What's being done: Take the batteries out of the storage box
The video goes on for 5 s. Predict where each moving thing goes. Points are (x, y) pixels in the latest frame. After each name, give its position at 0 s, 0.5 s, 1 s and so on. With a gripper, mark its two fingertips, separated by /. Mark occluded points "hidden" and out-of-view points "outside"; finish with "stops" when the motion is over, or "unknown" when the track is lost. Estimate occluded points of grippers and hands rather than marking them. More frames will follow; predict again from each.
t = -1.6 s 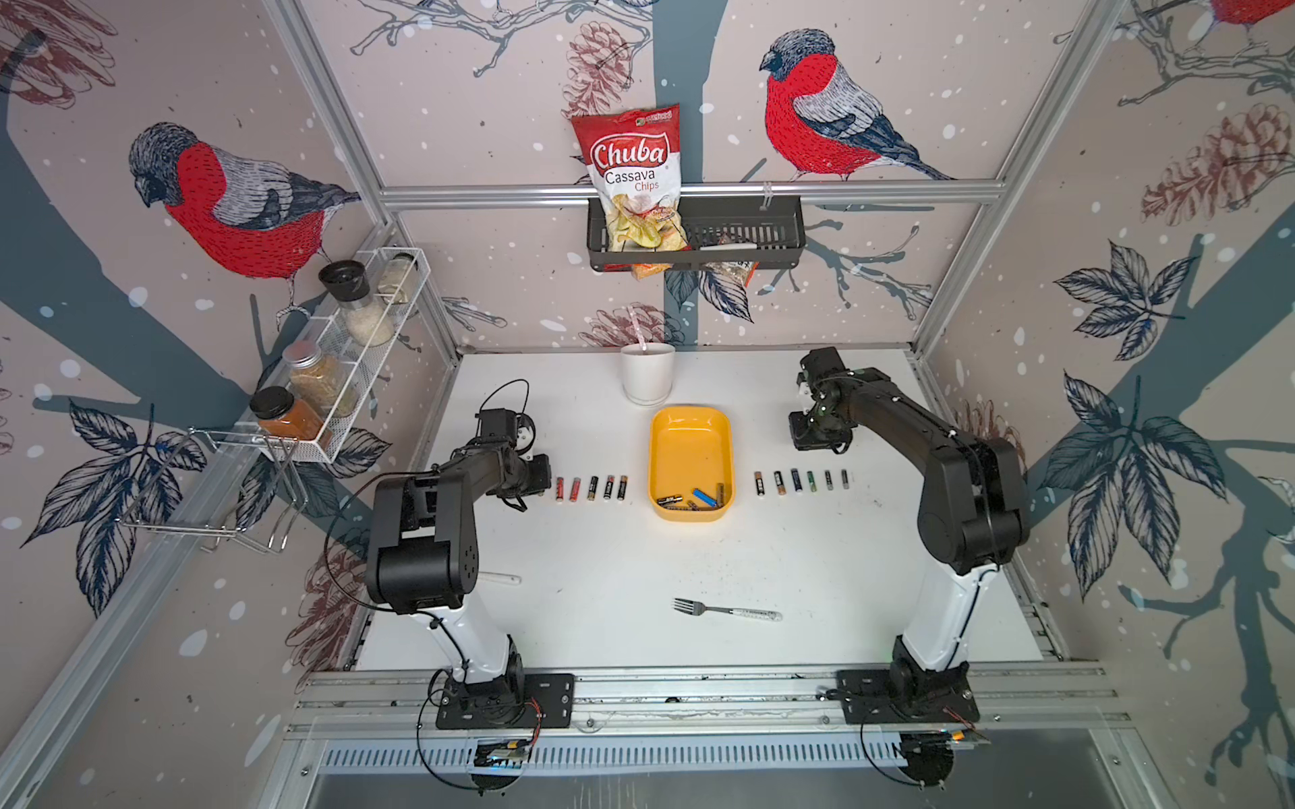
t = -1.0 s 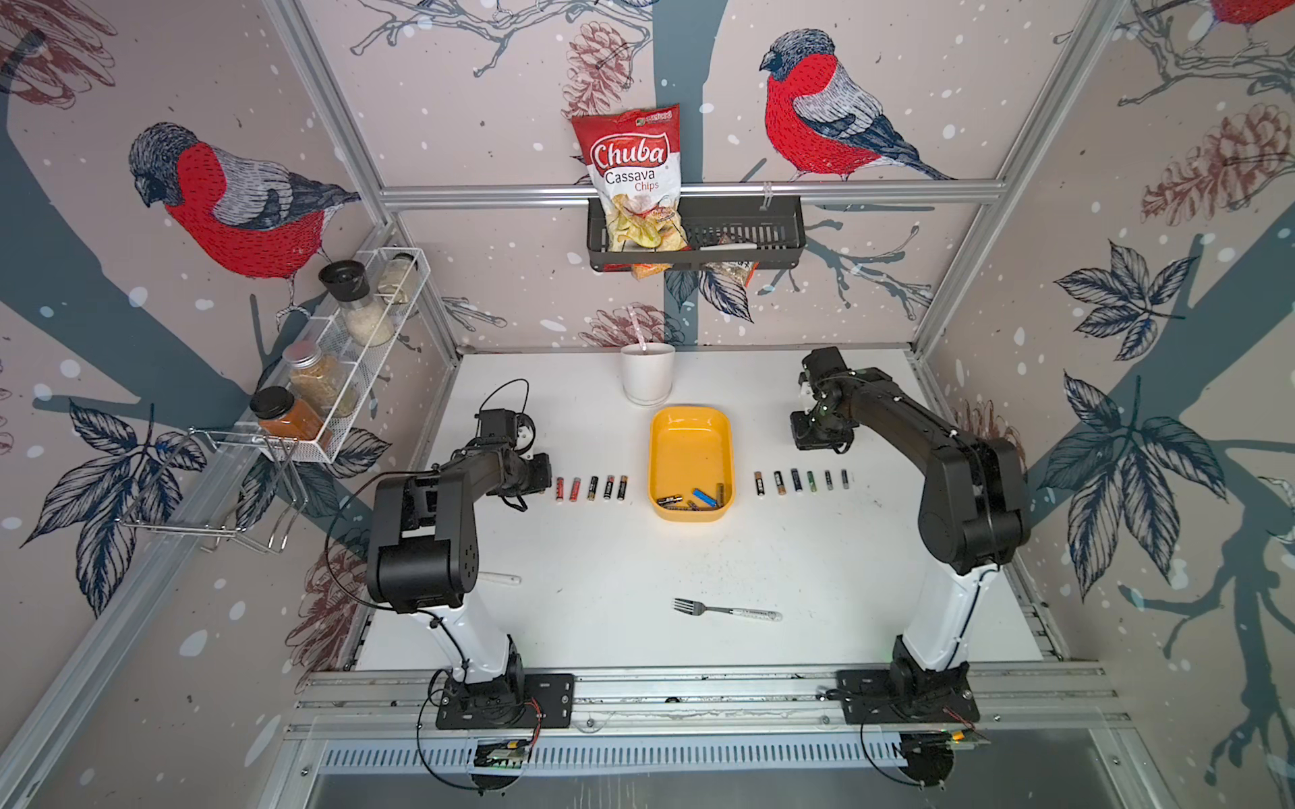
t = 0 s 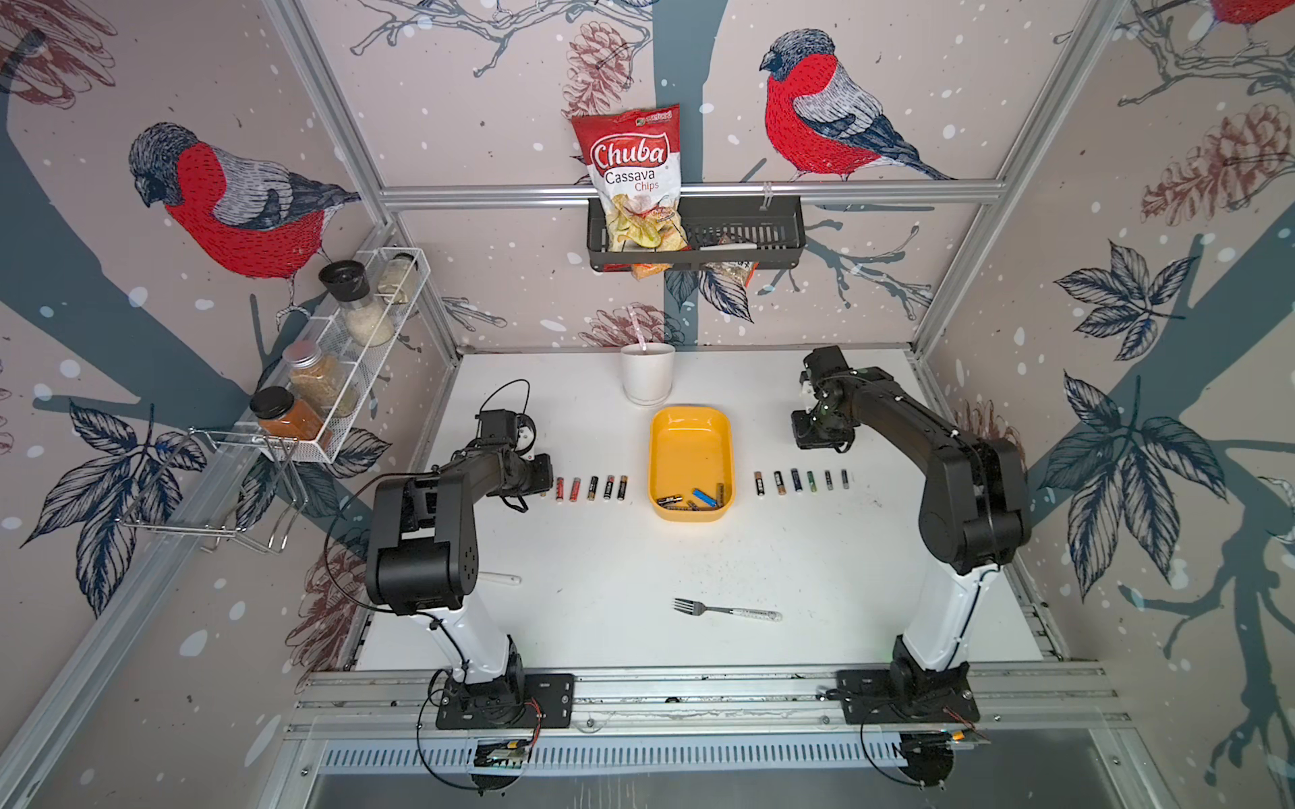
blue battery: (704, 498) (704, 498) (704, 498) (704, 498) (702, 498) (699, 495) (721, 478) (713, 452) (700, 435) (695, 443) (707, 458)
olive-gold battery: (720, 493) (720, 493) (720, 493) (720, 493) (718, 495) (712, 498) (725, 488) (709, 459) (687, 438) (687, 449) (710, 468)
thin black and copper battery: (670, 500) (670, 500) (670, 500) (670, 500) (669, 500) (668, 493) (677, 473) (677, 452) (669, 451) (672, 451) (695, 459)
silver battery: (686, 506) (686, 506) (686, 506) (686, 506) (683, 506) (676, 505) (685, 492) (685, 459) (675, 446) (671, 444) (682, 450)
black and silver battery: (694, 504) (694, 504) (694, 504) (694, 504) (693, 505) (694, 507) (713, 494) (690, 457) (681, 439) (678, 443) (695, 451)
robot's left gripper: (540, 483)/(551, 480) (529, 452)/(544, 449) (595, 438)/(612, 438) (640, 447)/(656, 447) (652, 449)/(657, 449) (658, 447)/(661, 447) (667, 443)/(671, 442) (671, 452)/(673, 450) (654, 448)/(657, 447) (646, 440)/(650, 440) (658, 462)/(661, 462)
robot's right gripper: (799, 444)/(816, 443) (801, 442)/(817, 441) (802, 442)/(819, 441) (802, 443)/(819, 442) (803, 443)/(820, 443) (804, 440)/(821, 439) (803, 424)/(820, 423) stops

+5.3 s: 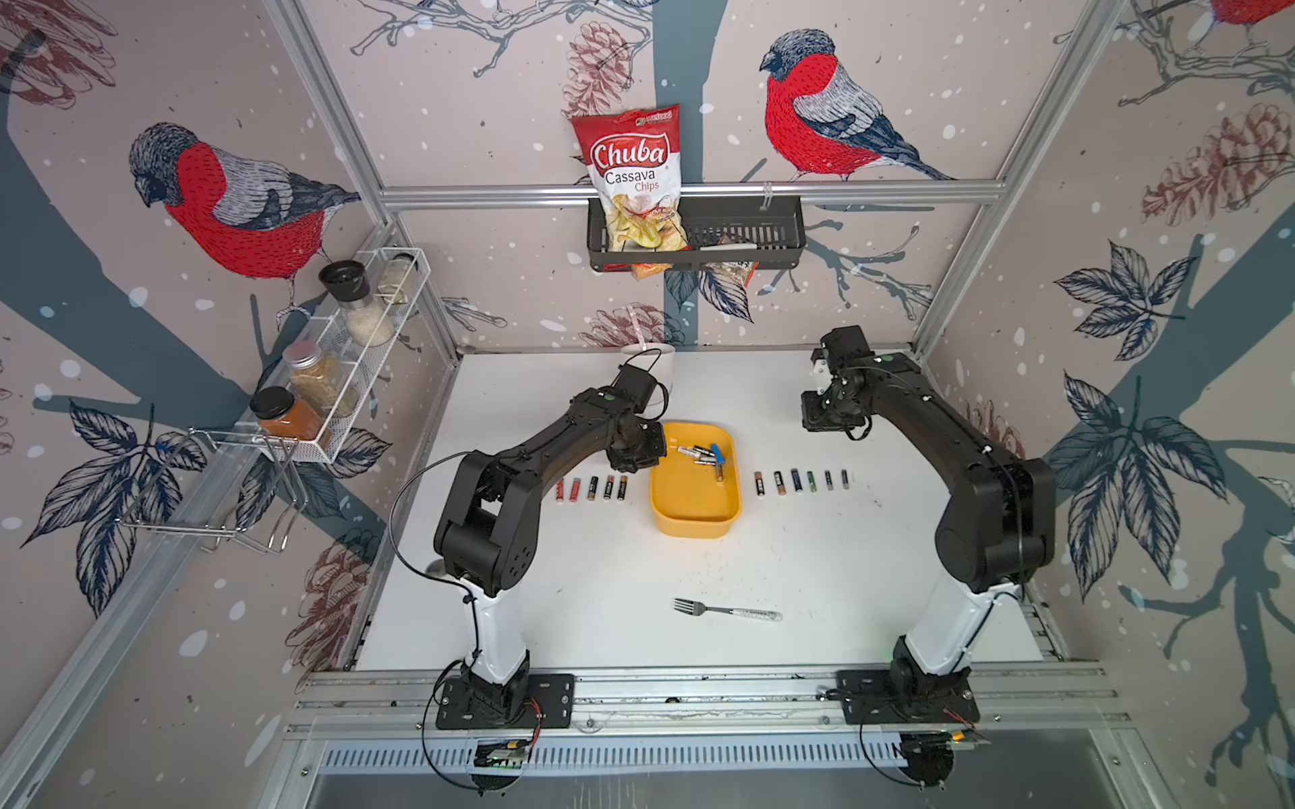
blue battery: (716, 455) (710, 445) (712, 449) (712, 449) (712, 449) (712, 450) (712, 453) (710, 449) (720, 447) (746, 460) (769, 502)
robot's left gripper: (654, 463)/(657, 462) (651, 460)/(654, 459) (649, 460)/(661, 456) (633, 433)/(646, 429) (633, 443)/(646, 440) stops
robot's right gripper: (804, 424)/(821, 424) (794, 425)/(811, 424) (777, 426)/(794, 423) (707, 432)/(723, 427) (702, 454)/(717, 449) (702, 455)/(715, 451) (703, 456)/(713, 453) (703, 451)/(710, 449) (705, 436)/(712, 435) (743, 454)/(751, 453) (763, 501)/(771, 500)

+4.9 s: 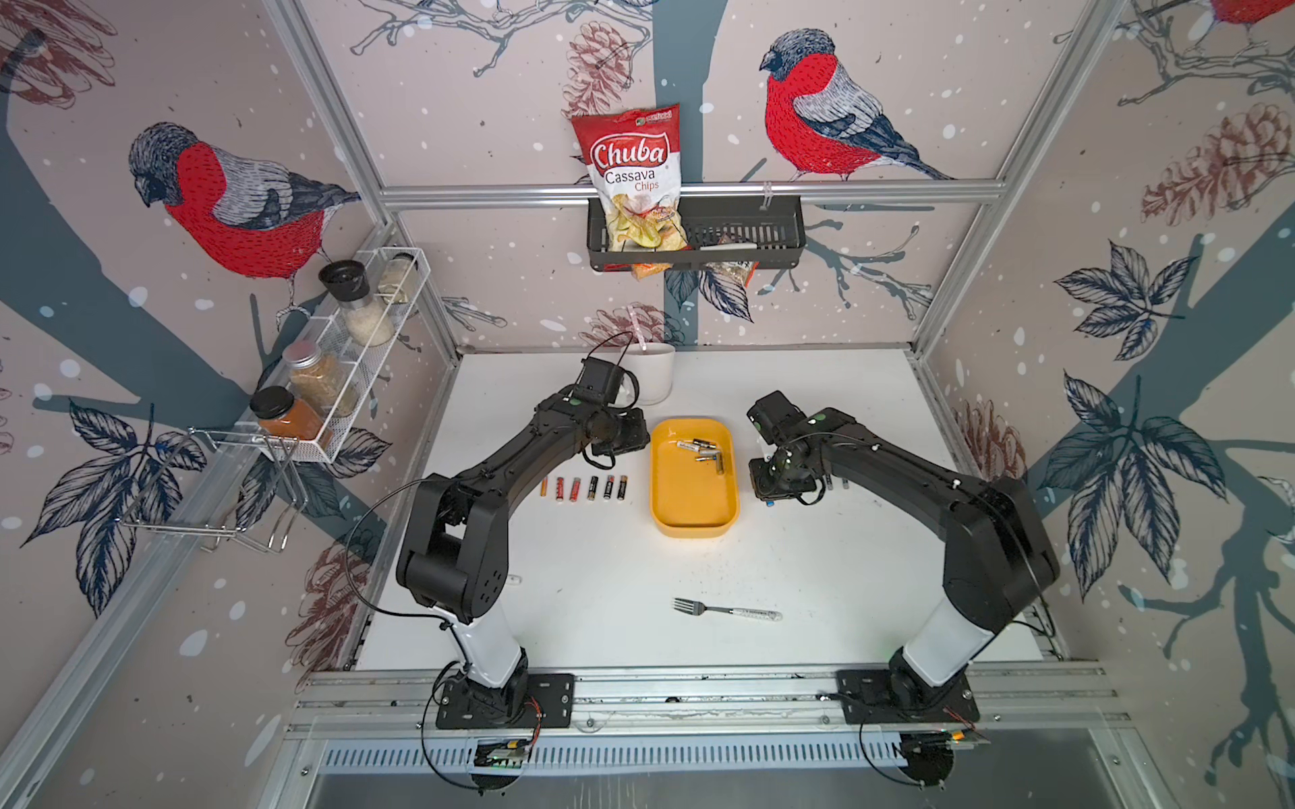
blue battery: (769, 498) (767, 522) stops
robot's left gripper: (637, 442)/(649, 439) (640, 445)/(653, 442) (643, 447)/(656, 444) (645, 448)/(658, 446) (646, 447)/(658, 444) (647, 445)/(660, 442) (662, 443)/(675, 442) (700, 456)/(713, 455) (713, 464)/(725, 464) stops
robot's right gripper: (763, 493)/(771, 493) (762, 520)/(770, 520) (762, 525)/(770, 525) (762, 527)/(772, 526) (761, 526)/(774, 526) (761, 523)/(776, 522) (764, 502)/(779, 502) (779, 479)/(795, 480) (787, 476)/(803, 477) stops

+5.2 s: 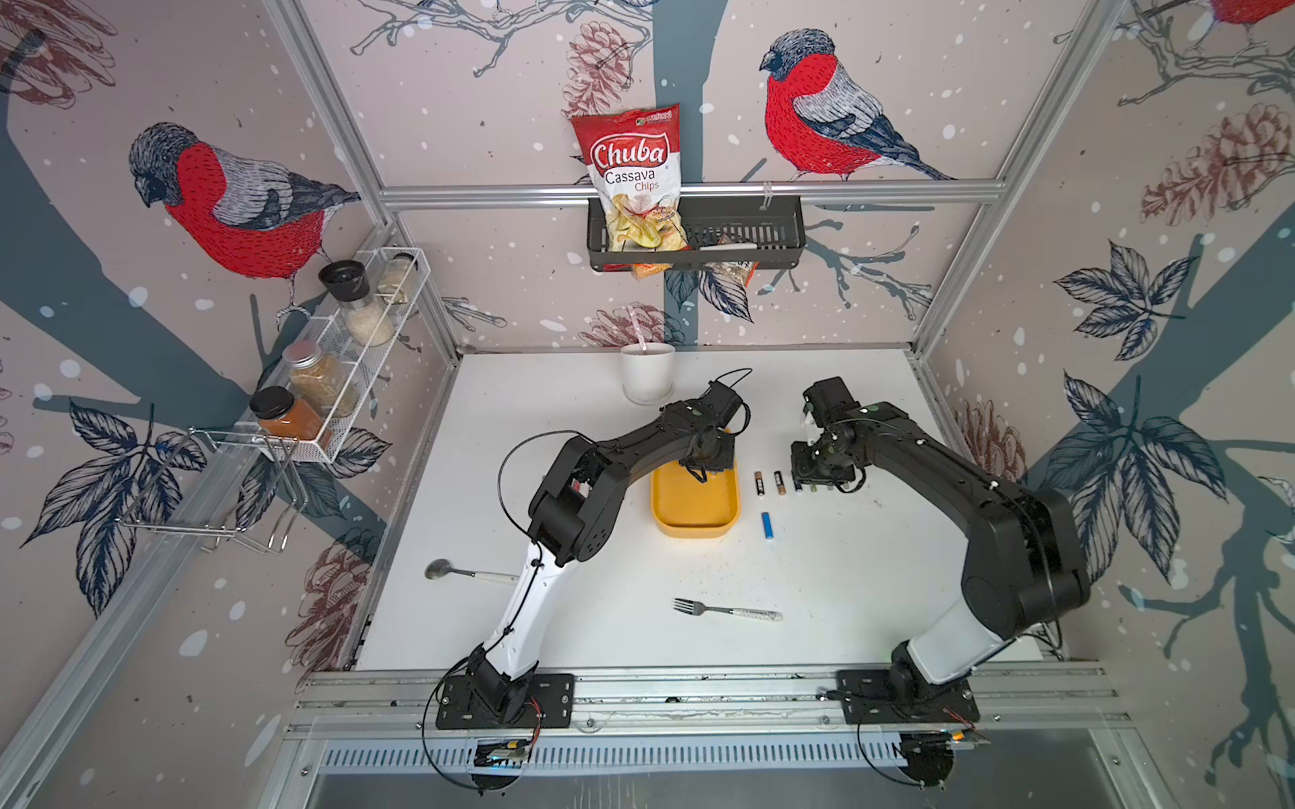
robot's left gripper: (712, 462)/(719, 462) (711, 464)/(720, 465) (715, 464)/(721, 465) (718, 459)/(724, 459) (701, 451)/(707, 451) (669, 451)/(675, 450) (623, 492)/(630, 491) (614, 523)/(620, 522) stops
robot's right gripper: (794, 477)/(811, 478) (794, 477)/(811, 478) (794, 477)/(811, 478) (790, 477)/(807, 477) (783, 466)/(799, 467) (775, 461)/(791, 461) stops

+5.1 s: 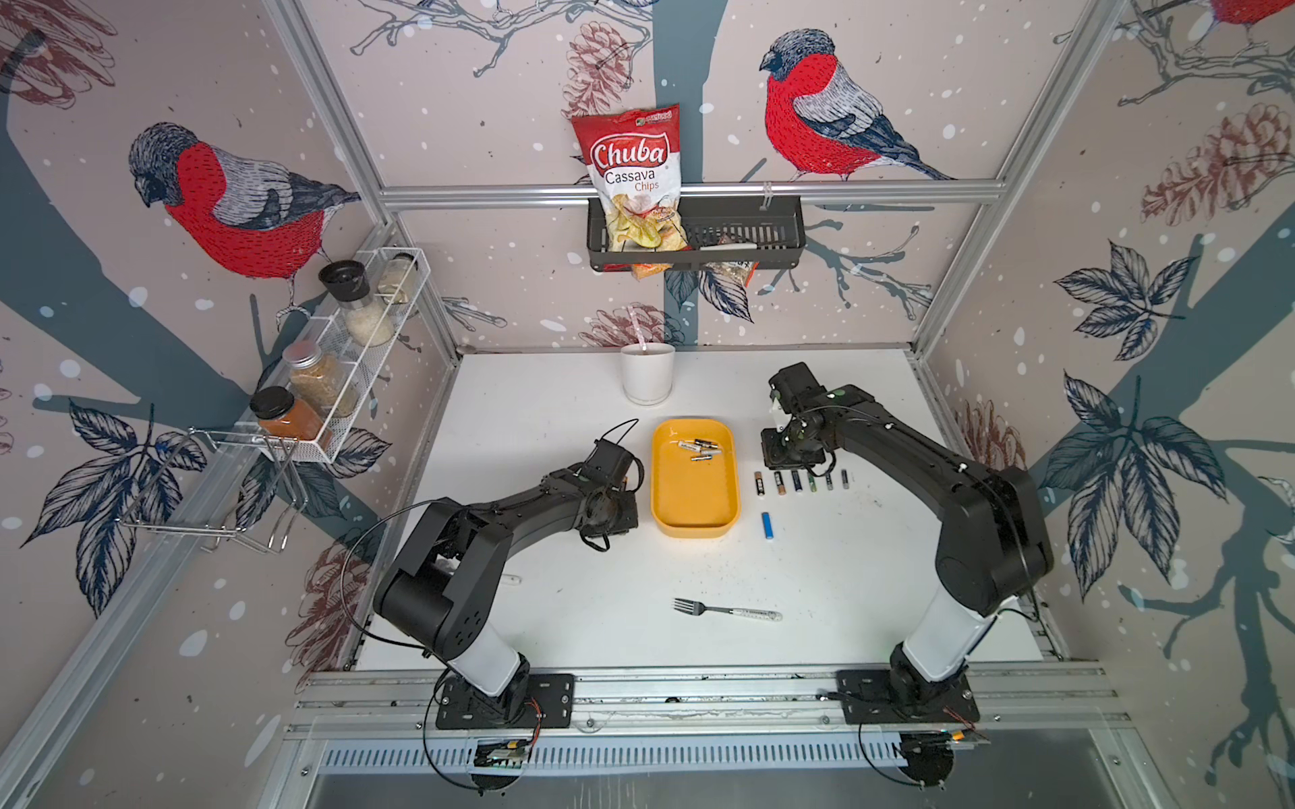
robot's left gripper: (619, 523)/(625, 522) (616, 524)/(625, 522) (615, 524)/(626, 522) (614, 521)/(627, 519) (616, 507)/(629, 504) stops
robot's right gripper: (766, 462)/(783, 462) (766, 462)/(783, 462) (766, 463)/(783, 462) (765, 462)/(782, 462) (717, 445)/(735, 441) (691, 451)/(707, 447) (686, 458)/(702, 453) (686, 460)/(703, 454) stops

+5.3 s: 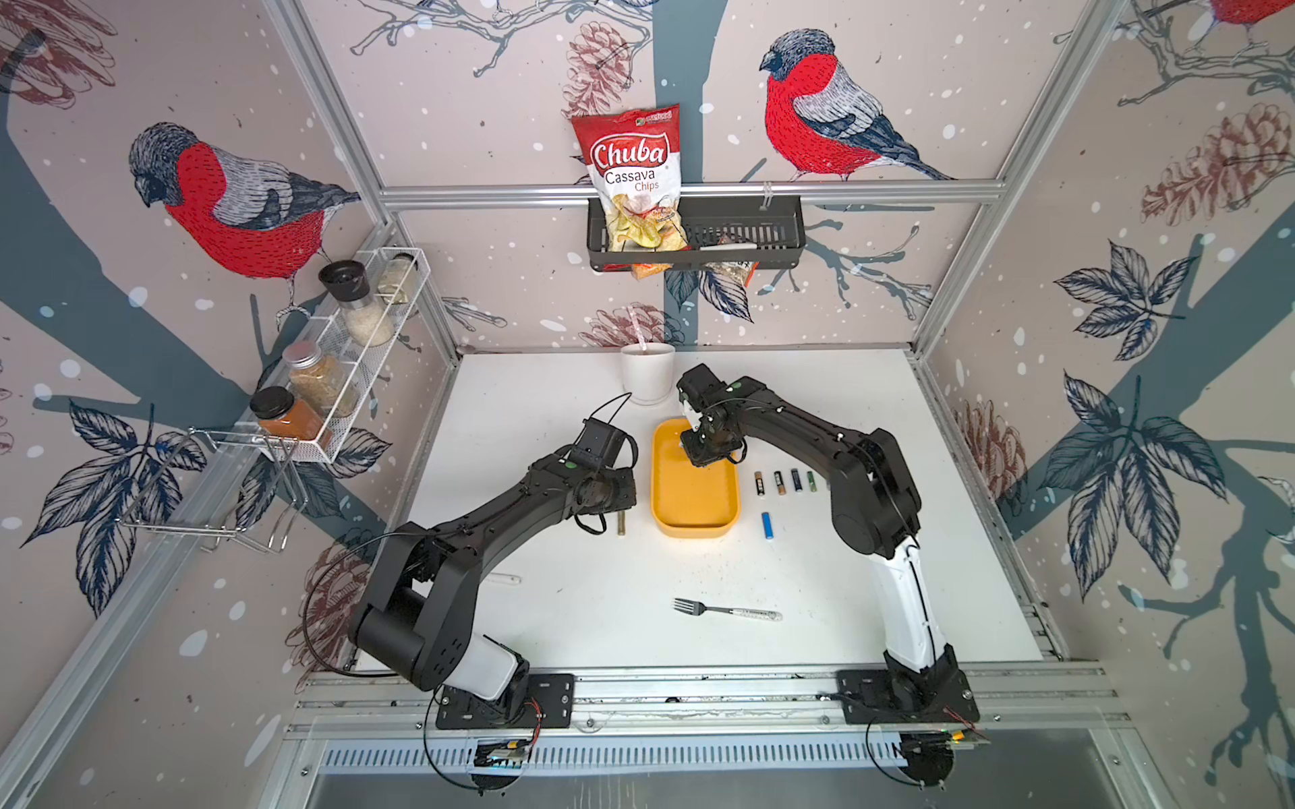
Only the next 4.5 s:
robot's left gripper: (616, 497)/(629, 495) (620, 489)/(633, 487) (620, 487)/(633, 485) (621, 487)/(634, 485) (619, 490)/(632, 488) (619, 490)/(632, 488) (619, 481)/(632, 479) (643, 457)/(656, 456) (678, 451)/(691, 451) (683, 442)/(700, 442)
robot's right gripper: (697, 459)/(702, 457) (727, 453)/(734, 451) (776, 495)/(784, 494) (782, 520)/(790, 519) (784, 525)/(792, 525) (782, 527)/(793, 526) (781, 514)/(794, 514) (783, 489)/(796, 489) (789, 481)/(802, 481) (798, 477)/(811, 478)

